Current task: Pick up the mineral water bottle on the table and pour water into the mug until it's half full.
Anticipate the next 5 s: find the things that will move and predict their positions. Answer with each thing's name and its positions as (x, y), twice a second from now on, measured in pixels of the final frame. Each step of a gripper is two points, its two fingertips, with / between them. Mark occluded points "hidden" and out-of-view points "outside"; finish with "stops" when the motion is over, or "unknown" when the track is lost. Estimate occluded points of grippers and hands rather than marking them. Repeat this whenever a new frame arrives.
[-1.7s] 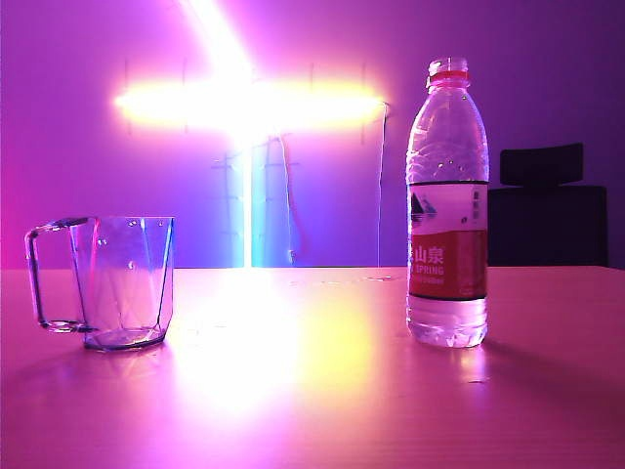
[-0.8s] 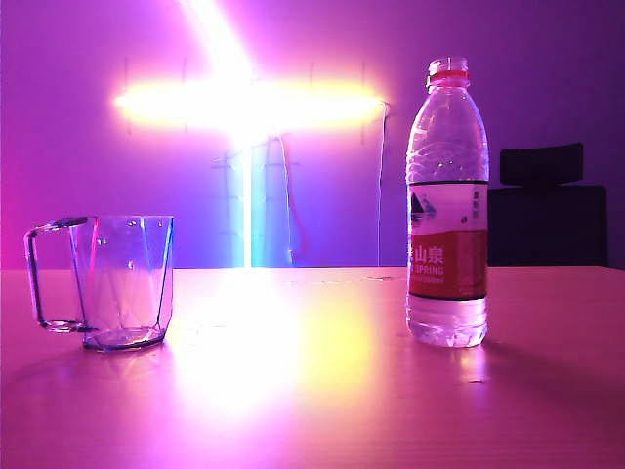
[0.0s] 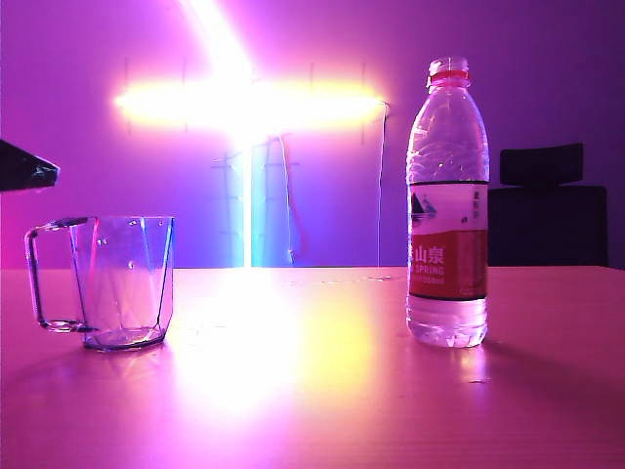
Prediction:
clear water bottle with red label: (447, 205) (447, 205) (448, 205) (448, 193) (410, 147) (330, 160) (262, 185) (239, 193) (258, 193) (263, 192) (263, 191)
robot's left gripper: (43, 185)/(43, 185) (43, 186)/(43, 186) (43, 186)/(43, 186) (40, 176)/(40, 176) (1, 169)/(1, 169) outside stops
robot's right gripper: outside (446, 199)/(506, 208) (407, 227)/(464, 238) (418, 230)/(449, 236) (386, 167)/(414, 169) (292, 190)/(313, 174) (257, 217)/(272, 190) (257, 230)/(265, 197) (283, 222)/(284, 187) (289, 213)/(285, 178) (290, 210)/(284, 174)

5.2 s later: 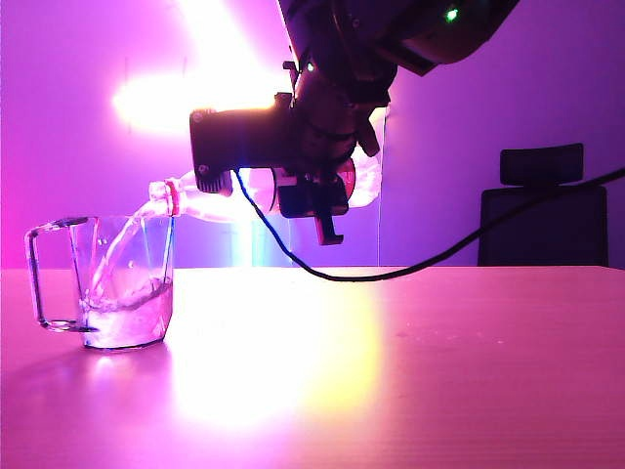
clear water bottle with red label: (268, 190) (268, 181) (265, 181) (292, 150) (365, 172) (445, 188) (439, 203) stops
robot's right gripper: (294, 209)/(289, 173) (297, 204)/(291, 168) (283, 210)/(289, 174) (275, 173)/(309, 160) (352, 199)/(391, 193) (415, 210)/(454, 216) (403, 228)/(450, 235) (391, 239)/(464, 250) (439, 215)/(517, 233) (480, 165)/(497, 173) (506, 128)/(506, 128)

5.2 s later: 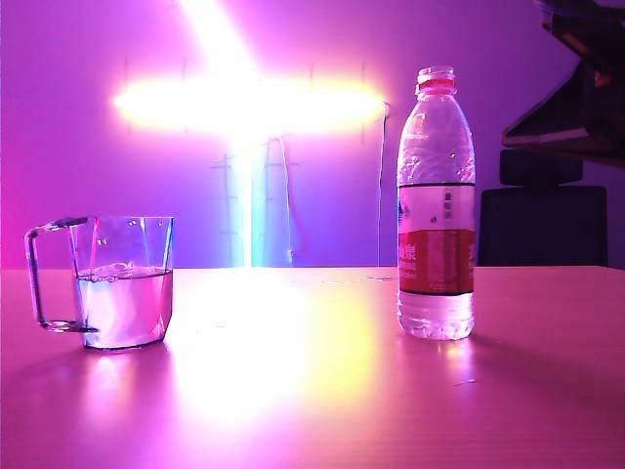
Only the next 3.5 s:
robot's right gripper: (507, 134)/(507, 134) (507, 135)/(507, 135) (601, 84)/(601, 84) outside outside outside outside outside

